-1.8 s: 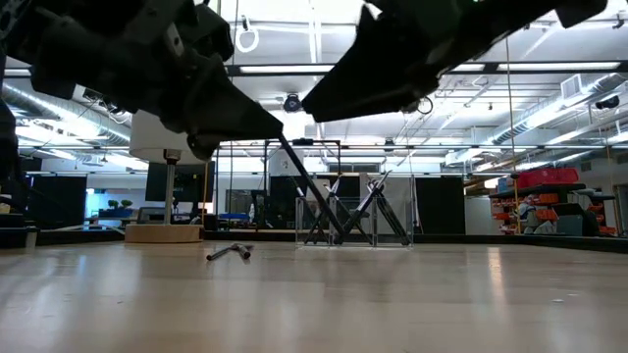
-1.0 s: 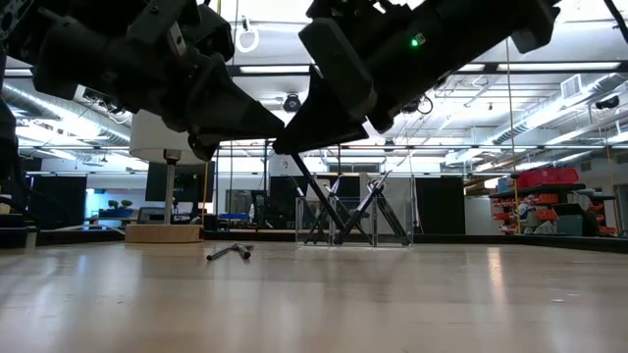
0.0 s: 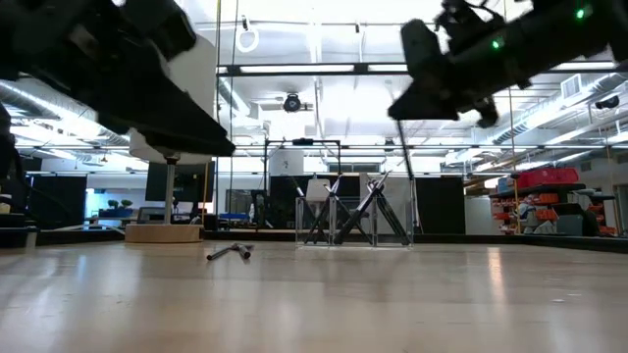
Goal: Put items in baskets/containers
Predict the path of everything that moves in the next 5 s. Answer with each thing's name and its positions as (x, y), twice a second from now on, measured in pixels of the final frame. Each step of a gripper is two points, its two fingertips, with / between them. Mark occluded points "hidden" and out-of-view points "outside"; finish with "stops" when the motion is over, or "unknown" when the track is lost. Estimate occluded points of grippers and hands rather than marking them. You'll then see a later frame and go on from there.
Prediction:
thin black makeup brush: (402, 135) (403, 152) (401, 171) (397, 183) (397, 193) (397, 201) (397, 208) stops
robot's left gripper: (236, 150)/(228, 137) (237, 143)/(236, 136) (241, 145)/(241, 138) (241, 145)/(241, 138) (241, 145)/(241, 138) (241, 145)/(241, 138) (241, 146)/(241, 138) (239, 147)/(242, 143) (183, 198)/(184, 203) (167, 203)/(170, 208) (169, 201)/(173, 204)
robot's right gripper: (388, 114)/(388, 114) (399, 137)/(399, 137) (391, 155)/(392, 155) (385, 169)/(386, 169) (388, 179)/(391, 180) (387, 179)/(393, 181) (385, 160)/(394, 163) (382, 73)/(386, 81) (340, 100)/(341, 107) (232, 178)/(259, 186) (230, 232)/(256, 234)

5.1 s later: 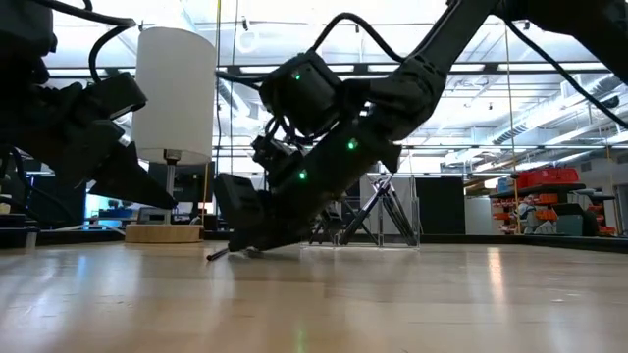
large fluffy makeup brush: (241, 251) (264, 250) (297, 252) (272, 125) hidden hidden (284, 47) (302, 90) (316, 131) (311, 157) (314, 181)
small-tipped black makeup brush: (229, 251) (216, 255) stops
robot's left gripper: (170, 200)/(174, 203) (171, 199)/(175, 202) (171, 199)/(175, 202) (190, 175)/(181, 176) outside outside outside (292, 39)/(291, 38) (329, 95)/(329, 94) (316, 135)/(317, 134) (322, 155)/(323, 154)
robot's right gripper: (232, 246)/(256, 247) (271, 286)/(274, 285) (289, 268)/(291, 269) (273, 132)/(274, 133) outside outside (283, 27)/(282, 28) (339, 134)/(341, 140) (384, 155)/(389, 162) (382, 150)/(386, 157) (381, 146)/(384, 153)

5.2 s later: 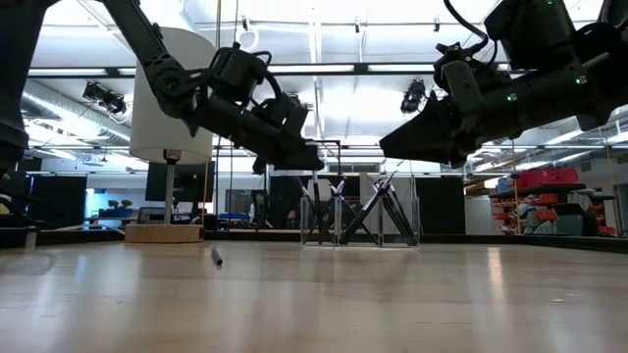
large fluffy makeup brush: (316, 191) (309, 201) stops
small-tipped black makeup brush: (216, 256) (216, 256) (216, 256) (216, 256) (216, 256) (212, 256) (168, 256) (145, 258) (136, 259) (141, 259) (153, 260)
robot's left gripper: (322, 165)/(323, 164) (318, 174)/(323, 171) (306, 143)/(314, 139) (260, 156)/(261, 155) (206, 184)/(213, 181) (199, 236)/(220, 243) (178, 237)/(192, 250) (101, 225)/(101, 227) (117, 251)/(117, 251) (175, 213)/(176, 215) (171, 213)/(183, 210)
robot's right gripper: (381, 146)/(384, 153) (381, 146)/(384, 154) (381, 146)/(384, 154) (381, 146)/(384, 154) (381, 149)/(384, 156) (381, 159)/(385, 164) (382, 183)/(386, 188) (376, 166)/(379, 172) stops

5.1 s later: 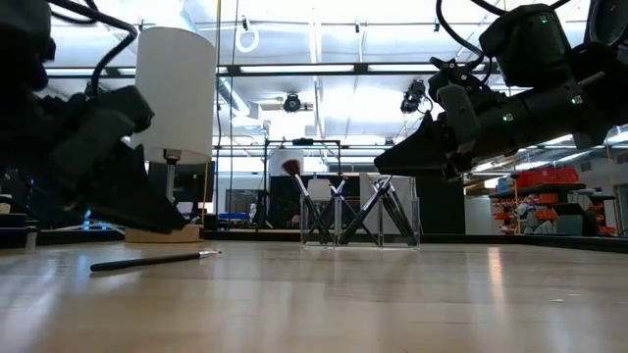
small-tipped black makeup brush: (156, 260) (149, 256) (151, 255) (153, 254) (157, 251) (169, 239) (181, 227) (201, 201) (224, 165) (248, 129) (258, 118)
robot's left gripper: (171, 227)/(182, 223) (174, 266)/(181, 274) (150, 270)/(151, 277) (171, 261)/(173, 266) (173, 263)/(176, 267) (172, 267)/(172, 267) (199, 245)/(200, 245) (252, 166)/(252, 165) (293, 95)/(293, 93) stops
robot's right gripper: (375, 165)/(379, 171) (375, 165)/(379, 171) (375, 165)/(379, 171) (375, 163)/(379, 170) (374, 163)/(379, 170) (374, 164)/(379, 170) (374, 163)/(379, 170) (373, 161)/(377, 170) (289, 127)/(297, 138) (301, 94)/(306, 104) (301, 87)/(303, 91)

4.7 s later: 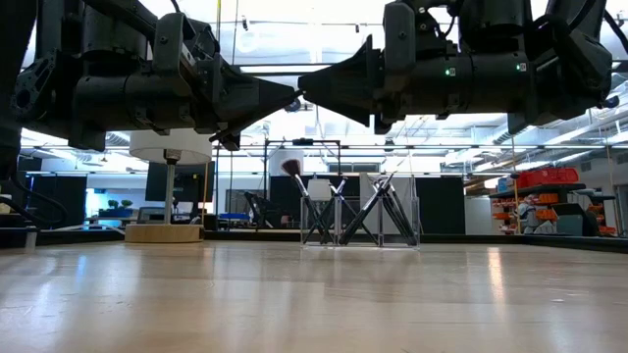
small-tipped black makeup brush: (257, 115) (259, 120) (276, 121) (354, 109) (381, 117) (374, 140) (367, 162) (363, 178) (359, 192) (359, 209) (359, 209)
robot's left gripper: (294, 98)/(293, 96) (294, 99)/(293, 97) (294, 124)/(292, 117) (289, 158)/(290, 150) (289, 160)/(290, 152) (289, 160)/(291, 153) (289, 161)/(291, 154) (288, 165)/(290, 158) stops
robot's right gripper: (300, 85)/(305, 96) (302, 88)/(302, 89) (309, 112)/(309, 113) (385, 87)/(385, 87) (410, 88)/(411, 88) (386, 111)/(386, 111) (370, 151)/(371, 151) (355, 163)/(356, 163) (352, 173)/(354, 174) (355, 174)/(363, 176) (347, 114)/(352, 119)

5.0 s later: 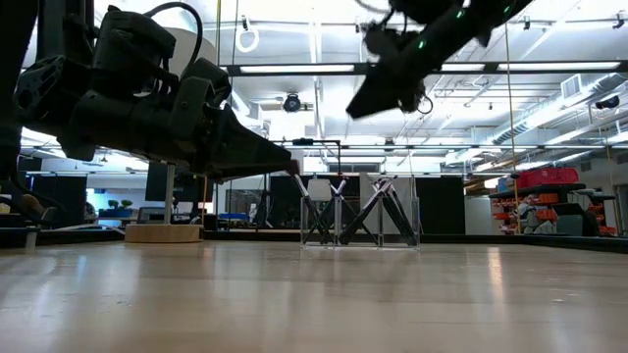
robot's left gripper: (288, 166)/(290, 160) (287, 167)/(289, 161) (287, 168)/(289, 162) (288, 169)/(291, 162) (288, 169)/(291, 163) (287, 171)/(291, 164) (287, 171)/(291, 164) (288, 172)/(291, 164) (294, 163)/(295, 159) (232, 119)/(232, 119) (219, 97)/(219, 97)
robot's right gripper: (347, 114)/(352, 119) (398, 75)/(398, 75) (485, 72)/(485, 73) (509, 83)/(509, 84) (517, 110)/(517, 110) (530, 99)/(530, 99) (517, 84)/(517, 84) (516, 89)/(516, 89) stops

